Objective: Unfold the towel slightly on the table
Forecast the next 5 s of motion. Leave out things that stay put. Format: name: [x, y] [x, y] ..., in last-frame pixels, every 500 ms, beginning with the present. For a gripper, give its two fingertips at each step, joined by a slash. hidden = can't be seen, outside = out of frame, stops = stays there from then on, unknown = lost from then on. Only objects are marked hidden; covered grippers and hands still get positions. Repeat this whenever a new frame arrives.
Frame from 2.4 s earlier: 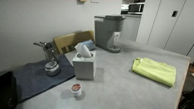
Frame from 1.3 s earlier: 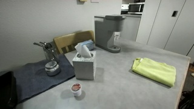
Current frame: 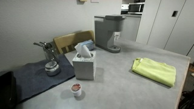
gripper: outside outside outside [192, 32]/[189, 28] [191, 32]/[188, 28] [191, 39]/[188, 37] [188, 42]/[183, 42] [185, 44]/[178, 43] [184, 46]/[178, 46] [181, 55]/[180, 56] [178, 55]/[179, 56]

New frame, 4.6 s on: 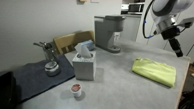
gripper: [181, 55]/[181, 57] [178, 55]/[179, 56] [178, 55]/[179, 56] [177, 55]/[179, 56] [175, 57]/[178, 58] [170, 59]/[175, 60] [165, 60]/[168, 61] [165, 59]/[167, 60] [163, 60]/[165, 61] [161, 60]/[162, 61] [160, 63]/[162, 64]

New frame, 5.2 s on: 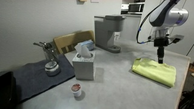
gripper: [160, 63]/[161, 64] [159, 62]/[160, 63] [158, 62]/[158, 62] [157, 63]/[158, 63] [157, 64]/[158, 64] [157, 65]/[158, 65] [157, 65]/[157, 65] [156, 63]/[156, 63] [155, 62]/[155, 62] [154, 65]/[155, 65] [153, 68]/[154, 68]

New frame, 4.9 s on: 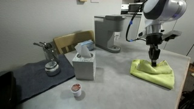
yellow-green towel: [153, 73] [151, 74] [150, 75] [149, 76] [148, 77] [146, 79] [145, 80] [144, 80] [146, 81] [143, 81] [138, 84]
gripper: [154, 66]/[154, 67] [150, 71]/[150, 71] [147, 74]/[147, 74] [148, 77]/[148, 77] [147, 80]/[147, 80] [145, 80]/[145, 81] [140, 72]/[140, 72] [143, 71]/[143, 71] [153, 75]/[154, 75] [141, 76]/[142, 76] [130, 79]/[129, 79]

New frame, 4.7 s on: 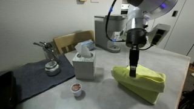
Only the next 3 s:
yellow-green towel: [141, 82] [137, 86] [132, 91] stops
gripper: [133, 77]/[133, 77] [129, 81]/[129, 81] [131, 83]/[129, 83] [131, 83]/[129, 82] [132, 80]/[130, 80] [141, 74]/[140, 76] [147, 67]/[149, 68]

